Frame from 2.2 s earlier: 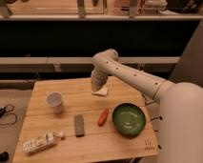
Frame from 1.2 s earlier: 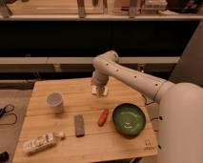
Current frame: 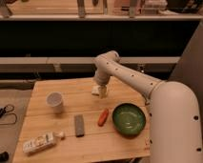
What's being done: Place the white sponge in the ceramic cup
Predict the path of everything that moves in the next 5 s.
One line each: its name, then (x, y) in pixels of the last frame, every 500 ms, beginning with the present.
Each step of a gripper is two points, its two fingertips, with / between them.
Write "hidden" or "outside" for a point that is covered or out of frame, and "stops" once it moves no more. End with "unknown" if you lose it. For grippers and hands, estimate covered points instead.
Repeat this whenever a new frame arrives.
robot's right gripper: (102, 98)/(95, 83) (100, 99)/(95, 84) (101, 99)/(96, 84) (102, 100)/(97, 85) (102, 100)/(98, 86) (102, 100)/(98, 86) (101, 97)/(98, 88) (100, 94)/(99, 92) (99, 93)/(99, 92) (99, 90)/(99, 89) (98, 88)/(97, 87)

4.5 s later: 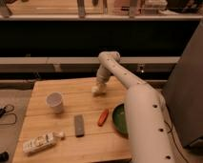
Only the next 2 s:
white sponge: (99, 89) (99, 87) (94, 85) (92, 85) (90, 86)
robot's right gripper: (99, 90)/(99, 89) (98, 88)/(97, 87) (94, 87)/(94, 86) (90, 86)/(90, 85) (89, 87)/(89, 86)

